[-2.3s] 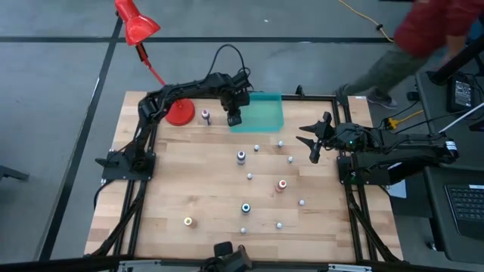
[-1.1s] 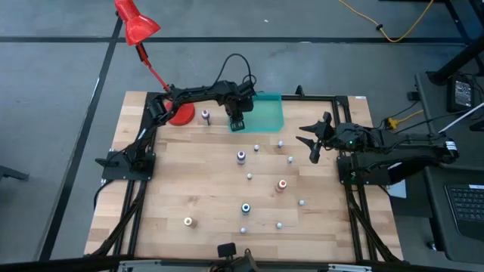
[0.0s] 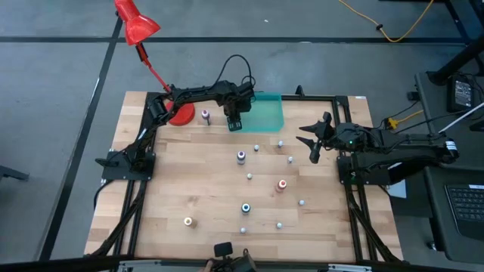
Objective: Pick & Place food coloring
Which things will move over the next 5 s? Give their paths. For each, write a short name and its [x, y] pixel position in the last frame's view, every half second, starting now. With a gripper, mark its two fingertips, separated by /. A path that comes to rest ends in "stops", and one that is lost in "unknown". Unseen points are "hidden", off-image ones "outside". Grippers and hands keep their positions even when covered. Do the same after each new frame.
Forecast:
robot's left gripper: [234, 117]/[235, 120] [238, 108]/[239, 112] [245, 117]/[244, 122] [245, 145]/[242, 150] [246, 161]/[243, 166] [252, 170]/[247, 177] [252, 173]/[247, 183] [254, 171]/[250, 179] [253, 173]/[250, 178] [251, 173]/[250, 175] [258, 137]/[258, 140]

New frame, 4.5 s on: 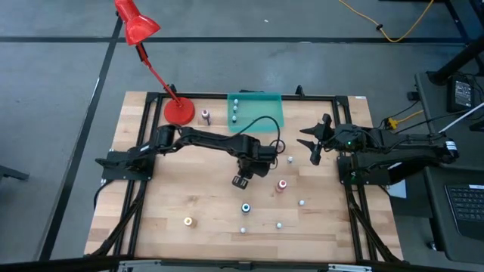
robot's left gripper: [251, 173]/[250, 175] [258, 137]/[258, 140] [239, 114]/[239, 118] [234, 102]/[234, 105] [236, 111]/[236, 114] [239, 115]/[239, 117] [239, 116]/[239, 118] [239, 119]/[239, 121] stops

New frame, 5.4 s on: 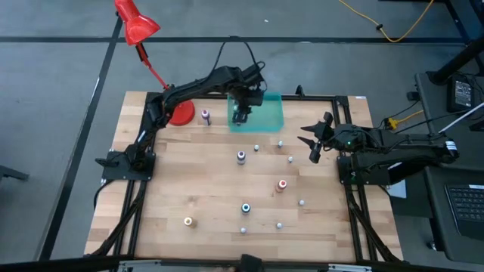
robot's left gripper: [253, 107]/[252, 113] [260, 117]/[258, 123] [262, 125]/[261, 131] [260, 139]/[260, 147] [258, 140]/[258, 150] [257, 143]/[257, 153] [259, 145]/[259, 153] [257, 144]/[258, 150] [256, 145]/[256, 150] [259, 144]/[259, 146] [261, 123]/[261, 126]

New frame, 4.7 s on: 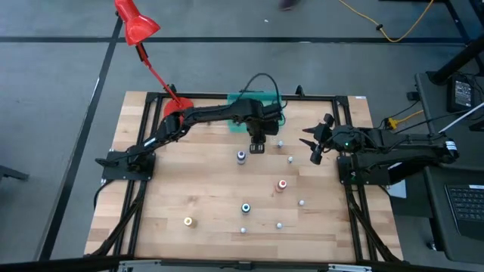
robot's left gripper: [262, 139]/[262, 142] [251, 112]/[251, 115] [240, 103]/[240, 105] [241, 99]/[241, 101] [242, 105]/[242, 107] [244, 106]/[244, 108] [242, 105]/[242, 107] [241, 107]/[241, 109] [241, 106]/[242, 110] [240, 100]/[241, 105] [244, 99]/[244, 105]

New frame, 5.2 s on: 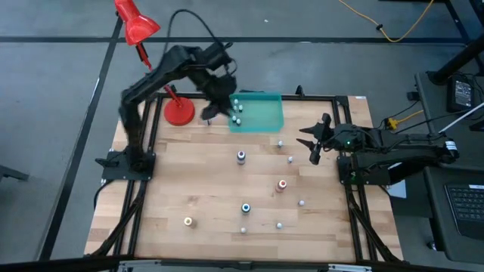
robot's left gripper: [233, 112]/[231, 117] [203, 148]/[200, 154] [214, 151]/[212, 156] [205, 113]/[204, 118] [210, 116]/[209, 121] stops
robot's right gripper: [296, 139]/[299, 131] [294, 140]/[297, 132] [289, 143]/[292, 135] [289, 144]/[291, 136] [279, 145]/[283, 135] [279, 148]/[283, 138] [278, 147]/[282, 137] [280, 145]/[282, 140] [278, 148]/[279, 146] [265, 119]/[265, 116] [256, 96]/[257, 94]

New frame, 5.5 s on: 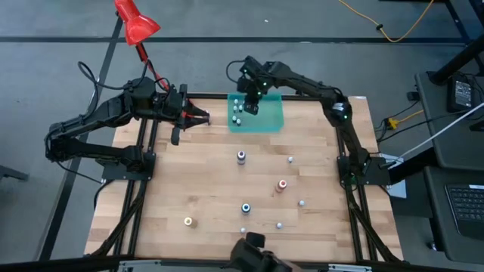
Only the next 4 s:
robot's right gripper: [245, 104]/[245, 102] [240, 112]/[240, 110] [241, 112]/[241, 109] [241, 112]/[241, 110] [241, 118]/[242, 116] [240, 118]/[241, 115] [240, 115]/[242, 111] [247, 114]/[249, 109] [258, 111]/[260, 107]

